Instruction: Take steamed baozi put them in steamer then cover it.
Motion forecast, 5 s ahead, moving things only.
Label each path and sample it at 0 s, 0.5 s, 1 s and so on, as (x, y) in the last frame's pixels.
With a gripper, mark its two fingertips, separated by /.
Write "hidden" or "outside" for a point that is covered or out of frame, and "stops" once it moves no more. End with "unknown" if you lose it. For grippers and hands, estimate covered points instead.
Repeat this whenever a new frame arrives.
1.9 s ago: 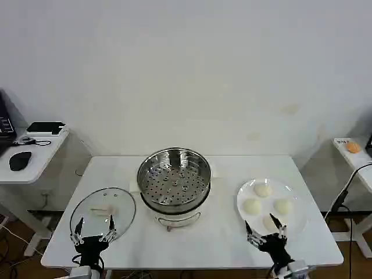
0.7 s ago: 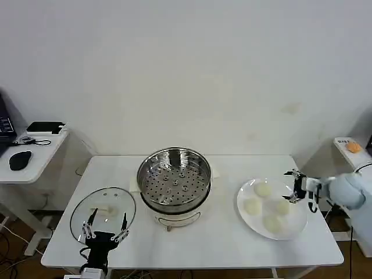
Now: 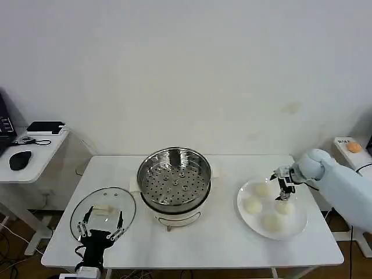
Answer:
white baozi: (263, 189) (262, 189) (262, 189) (262, 184) (250, 159) (222, 149) (185, 154) (176, 158) (174, 162) (173, 165) (173, 166)
robot's left gripper: (97, 205)/(122, 209) (96, 205)/(121, 209) (96, 205)/(121, 210) (95, 205)/(121, 209) (93, 203)/(118, 208) (86, 203)/(112, 207) (79, 204)/(106, 208) (78, 206)/(104, 209) (77, 206)/(103, 209) (77, 206)/(104, 209) (79, 203)/(105, 207)
robot's right gripper: (272, 201)/(267, 184) (267, 199)/(263, 185) (263, 197)/(260, 185) (265, 190)/(261, 177) (249, 159)/(245, 145) (202, 149)/(195, 136) (181, 164)/(171, 153) (176, 171)/(165, 162) (178, 172)/(166, 164) (179, 169)/(163, 159) (194, 155)/(182, 140)

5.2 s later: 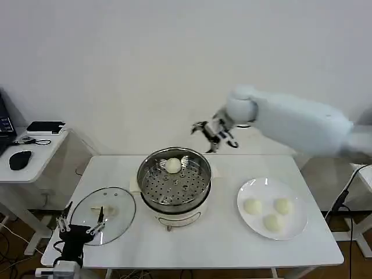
white baozi: (252, 206) (252, 206) (252, 206) (252, 206) (252, 206) (253, 201) (247, 183) (209, 178) (172, 173) (154, 178) (155, 180)
robot's left gripper: (75, 199)/(102, 203) (75, 197)/(101, 201) (76, 199)/(102, 203) (72, 200)/(98, 204) (71, 200)/(97, 204) (70, 199)/(97, 203) (73, 198)/(99, 201) (70, 196)/(96, 199) (66, 195)/(92, 198) (64, 194)/(91, 197) (63, 194)/(90, 197)
robot's right gripper: (220, 158)/(210, 141) (257, 196)/(250, 177) (263, 215)/(257, 196) (259, 216)/(254, 198) (251, 214)/(248, 201) (255, 211)/(251, 198) (245, 178)/(242, 164) (197, 159)/(195, 144) (160, 177)/(159, 163) (150, 189)/(149, 176) (152, 189)/(151, 172)

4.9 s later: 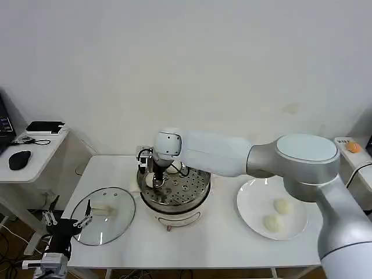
white baozi: (272, 223) (272, 223) (272, 223) (272, 223) (272, 223) (272, 223) (273, 223) (268, 212) (252, 187) (237, 161) (199, 158)
robot's left gripper: (62, 194)/(90, 197) (63, 193)/(91, 196) (68, 193)/(95, 197) (80, 199)/(106, 203) (82, 203)/(108, 207) (82, 204)/(107, 208) (81, 205)/(106, 208) (80, 205)/(105, 208) (78, 203)/(103, 207) (74, 201)/(100, 204) (69, 199)/(96, 202)
robot's right gripper: (152, 190)/(151, 172) (153, 185)/(152, 167) (189, 170)/(185, 151) (244, 185)/(237, 166) (272, 216)/(265, 197) (280, 229)/(273, 210) (278, 234)/(271, 214) (274, 232)/(269, 217) (272, 212)/(268, 198) (241, 165)/(236, 151) (194, 171)/(185, 157)

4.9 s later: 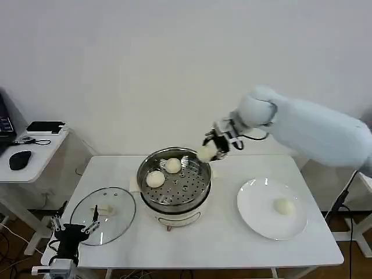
white baozi: (206, 153) (174, 177) (173, 191) (175, 195) stops
white baozi: (283, 206) (283, 206) (283, 206) (283, 206) (283, 206) (283, 206) (283, 206) (283, 206) (283, 206) (283, 206) (281, 194)
robot's left gripper: (70, 199)/(97, 203) (64, 200)/(92, 203) (63, 200)/(90, 203) (62, 200)/(90, 203) (63, 198)/(90, 201) (68, 195)/(95, 199) (75, 195)/(101, 199) (75, 197)/(101, 201) (75, 198)/(101, 202) (74, 198)/(100, 202) (72, 197)/(98, 200)
robot's right gripper: (201, 166)/(193, 152) (177, 191)/(166, 179) (178, 201)/(165, 192) (182, 205)/(164, 194) (183, 185)/(167, 171) (222, 170)/(211, 153) (271, 189)/(264, 171) (291, 209)/(284, 191) (290, 214)/(285, 197) (284, 214)/(281, 201) (284, 207)/(280, 194)

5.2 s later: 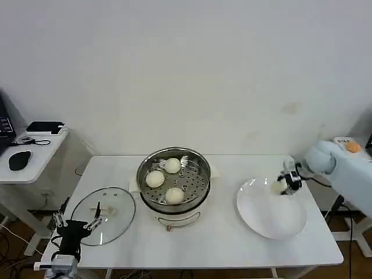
white baozi: (280, 187) (236, 170) (199, 159) (193, 170) (193, 176) stops
robot's left gripper: (73, 196)/(100, 200) (73, 195)/(99, 198) (70, 194)/(97, 197) (69, 193)/(96, 196) (69, 193)/(96, 197) (69, 194)/(96, 197) (73, 196)/(100, 199) (71, 199)/(96, 204) (77, 204)/(92, 216) (95, 208)/(99, 221) (102, 204)/(103, 216)
robot's right gripper: (276, 193)/(273, 180) (234, 164)/(232, 150) (194, 170)/(194, 156) (190, 179)/(191, 166) (190, 186)/(191, 169) (185, 175)/(187, 157) (166, 151)/(175, 132) (202, 136)/(220, 125) (262, 171)/(284, 167) (285, 196)/(309, 194) (290, 209)/(314, 208)

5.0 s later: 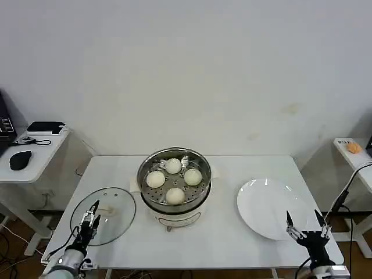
round glass lid: (103, 216) (103, 216) (100, 215) (96, 213) (91, 205) (93, 187) (117, 173) (147, 167) (166, 169) (174, 174) (174, 176)
robot's left gripper: (102, 204)/(103, 216) (103, 195)/(103, 207) (104, 198)/(104, 198) (101, 197)/(101, 197) (90, 190)/(90, 190) (84, 167)/(84, 167) (113, 155)/(113, 155) (146, 148)/(146, 148) (167, 150)/(167, 150) (176, 155)/(176, 155) (176, 156)/(176, 157)
robot's right gripper: (290, 209)/(314, 208) (287, 216)/(310, 215) (285, 217)/(308, 217) (283, 216)/(306, 216) (277, 215)/(300, 213) (267, 218)/(288, 215) (254, 222)/(275, 218) (249, 225)/(269, 220) (245, 227)/(264, 222) (242, 228)/(262, 223) (241, 229)/(260, 223)

